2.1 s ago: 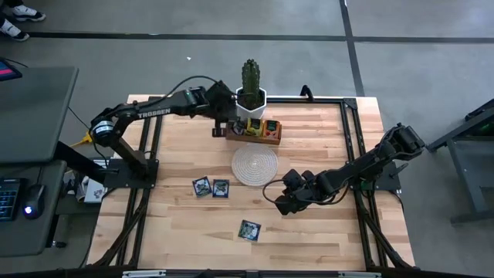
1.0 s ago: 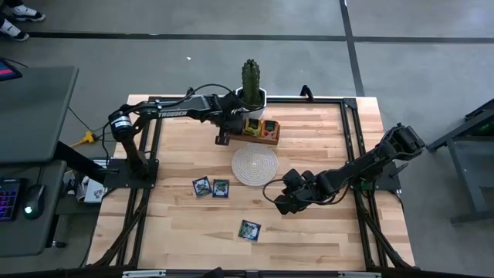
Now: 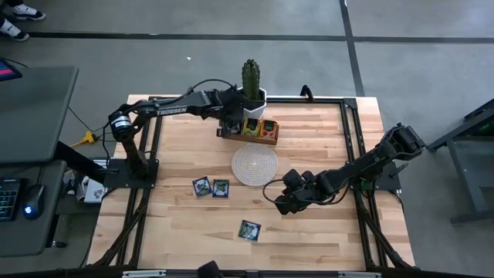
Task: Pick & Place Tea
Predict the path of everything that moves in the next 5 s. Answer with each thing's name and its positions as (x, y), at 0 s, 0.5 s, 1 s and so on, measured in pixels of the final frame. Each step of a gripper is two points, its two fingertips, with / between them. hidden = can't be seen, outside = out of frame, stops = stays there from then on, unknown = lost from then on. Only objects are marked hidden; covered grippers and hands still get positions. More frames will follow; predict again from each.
robot's left gripper: (233, 113)/(232, 119) (224, 110)/(223, 117) (214, 148)/(215, 155) (223, 186)/(224, 193) (232, 213)/(232, 220) (232, 216)/(233, 223) (233, 217)/(234, 223) (234, 218)/(235, 224) (236, 222)/(239, 226) (240, 224)/(243, 227) (245, 222)/(248, 224)
robot's right gripper: (283, 192)/(283, 192) (282, 197)/(282, 197) (275, 205)/(275, 205) (268, 215)/(268, 215) (260, 223)/(260, 223) (255, 234)/(255, 234) (259, 233)/(259, 233) (259, 233)/(259, 233) (259, 230)/(259, 230) stops

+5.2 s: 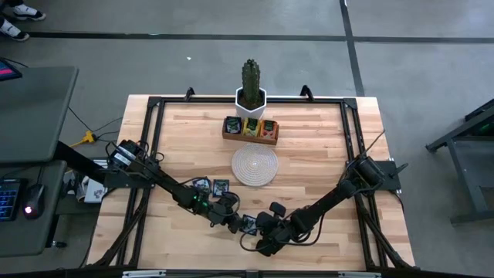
dark blue tea packet: (249, 225) (249, 224) (248, 218) (241, 188) (230, 139) (232, 133) (235, 126) stops
robot's left gripper: (244, 222)/(246, 224) (244, 220)/(244, 220) (245, 220)/(245, 220) (238, 185)/(238, 185) (230, 137)/(230, 137) (230, 124)/(230, 124) (230, 118)/(230, 118) (232, 120)/(232, 120) (230, 125)/(230, 125) (230, 120)/(230, 124) (229, 103)/(229, 110)
robot's right gripper: (257, 228)/(257, 228) (257, 228)/(257, 228) (267, 218)/(267, 218) (285, 216)/(285, 216) (282, 223)/(282, 223) (280, 224)/(280, 224) (280, 224)/(280, 224) (279, 224)/(279, 224) (279, 225)/(279, 225) (279, 225)/(279, 225) (271, 215)/(271, 215)

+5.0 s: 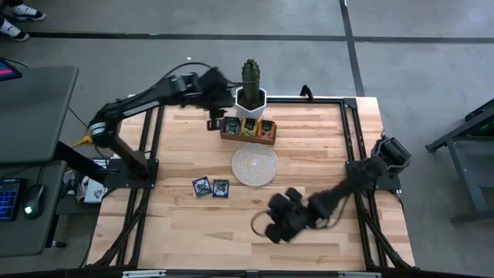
robot's left gripper: (227, 103)/(228, 110) (211, 148)/(212, 154) (209, 163)/(211, 169) (212, 171)/(214, 177) (211, 171)/(212, 177) (209, 180)/(211, 185) (210, 181)/(213, 185) (213, 183)/(215, 186) stops
robot's right gripper: (269, 213)/(269, 213) (245, 190)/(245, 190) (231, 195)/(231, 195) (223, 193)/(223, 193) (225, 196)/(225, 196) stops

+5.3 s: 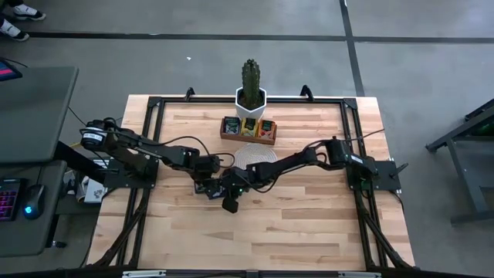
dark blue tea packet: (215, 190) (215, 189) (214, 189) (215, 178) (218, 156) (222, 127) (230, 125) stops
robot's left gripper: (212, 186)/(215, 189) (215, 186)/(215, 186) (213, 185)/(213, 185) (218, 183)/(218, 183) (220, 158)/(220, 158) (226, 126)/(226, 126) (230, 123)/(230, 123) (231, 126)/(231, 126) (230, 125)/(230, 125) (230, 117)/(231, 123) (208, 129)/(209, 135)
robot's right gripper: (223, 194)/(223, 194) (222, 193)/(222, 193) (228, 194)/(228, 194) (246, 190)/(246, 190) (261, 189)/(261, 189) (278, 178)/(278, 178) (282, 172)/(282, 172) (282, 172)/(282, 172) (282, 172)/(282, 172) (280, 171)/(281, 171) (255, 169)/(255, 169)

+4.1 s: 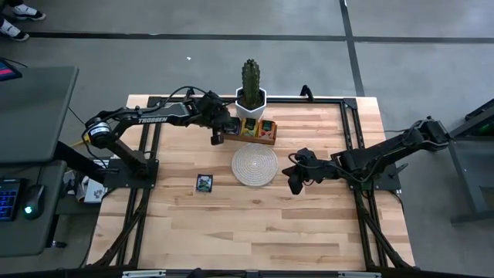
robot's left gripper: (230, 124)/(230, 125) (226, 116)/(227, 122) (205, 137)/(206, 143) (198, 166)/(200, 172) (192, 175)/(195, 180) (187, 185)/(190, 191) (183, 192)/(186, 197) (184, 192)/(186, 197) (186, 191)/(189, 196) (193, 191)/(197, 194) (196, 189)/(201, 191)
robot's right gripper: (282, 172)/(282, 172) (278, 171)/(278, 171) (245, 171)/(245, 171) (216, 188)/(216, 188) (214, 179)/(214, 179) (207, 180)/(207, 180) (206, 180)/(206, 180) (209, 176)/(209, 176) (216, 181)/(216, 181) stops

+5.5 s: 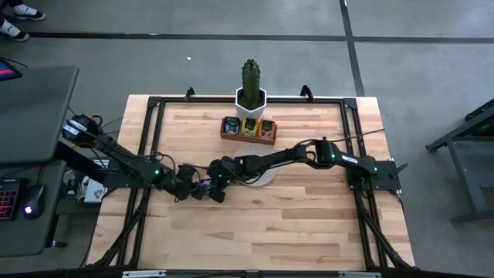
dark blue tea packet: (209, 187) (209, 187) (209, 187) (209, 188) (209, 190) (210, 194) stops
robot's left gripper: (200, 189)/(204, 190) (204, 189)/(208, 191) (205, 189)/(206, 189) (205, 189)/(205, 189) (210, 191)/(210, 191) (211, 190)/(211, 190) (207, 191)/(207, 191) (209, 198)/(209, 198) (211, 196)/(211, 196) (211, 194)/(211, 194) (211, 192)/(211, 192)
robot's right gripper: (215, 184)/(215, 184) (213, 185)/(213, 185) (213, 186)/(213, 186) (213, 182)/(213, 182) (213, 190)/(214, 187) (213, 192)/(215, 185) (214, 189)/(217, 182) (216, 195)/(215, 187) (213, 194)/(212, 186) stops

